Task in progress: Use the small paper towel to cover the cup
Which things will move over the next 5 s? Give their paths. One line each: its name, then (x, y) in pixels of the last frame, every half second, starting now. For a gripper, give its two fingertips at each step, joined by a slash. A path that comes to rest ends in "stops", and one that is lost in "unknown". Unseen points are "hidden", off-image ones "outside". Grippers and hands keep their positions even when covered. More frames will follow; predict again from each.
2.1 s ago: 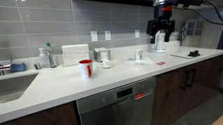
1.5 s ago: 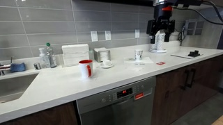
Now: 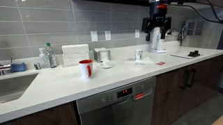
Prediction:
gripper: (162, 39)/(148, 41) (149, 35)/(135, 38) (141, 40)/(128, 43) (138, 48)/(126, 51) (138, 55)/(127, 57) (138, 54)/(127, 57) (134, 58)/(123, 60) (133, 59)/(122, 61) (133, 62)/(123, 64) (131, 64)/(125, 66) (131, 64)/(125, 66)

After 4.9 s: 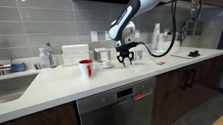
small white paper towel: (135, 68) (135, 68) (135, 68) (135, 68) (135, 68) (134, 64) (133, 59) (131, 55) (132, 45) (135, 35) (138, 31)
gripper: (131, 64)/(125, 66) (130, 65)/(125, 67) (130, 66)/(125, 68) (128, 67)/(127, 68) (128, 67)/(128, 67) (128, 58)/(128, 58) (131, 52)/(131, 52) (130, 50)/(130, 50) (132, 37)/(132, 37) (136, 27)/(135, 27) (138, 22)/(138, 22)

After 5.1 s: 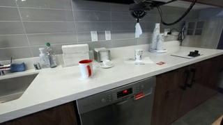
small white paper towel: (138, 30) (140, 34) (142, 38) (143, 41) (141, 44) (141, 45) (141, 45) (141, 46) (139, 45) (139, 45) (138, 46)
gripper: (138, 22)/(138, 22) (139, 27)/(139, 27) (141, 32)/(141, 32) (143, 35)/(143, 35) (142, 38)/(141, 38) (140, 38)/(140, 38) (139, 38)/(139, 38) (138, 40)/(138, 40) (137, 39)/(137, 39) (136, 40)/(136, 40) (134, 41)/(134, 41)

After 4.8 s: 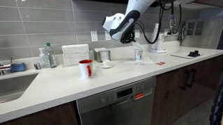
small white paper towel: (138, 46) (137, 46) (138, 47) (138, 48) (139, 49) (139, 49) (139, 49) (138, 49) stops
gripper: (135, 41)/(135, 41) (134, 42)/(134, 42) (133, 43)/(133, 43) (133, 45)/(133, 45) (134, 46)/(134, 46) (134, 46)/(134, 46) (134, 46)/(134, 46) (135, 44)/(133, 48) (135, 42)/(130, 50) (137, 41)/(130, 46) (143, 42)/(136, 44)

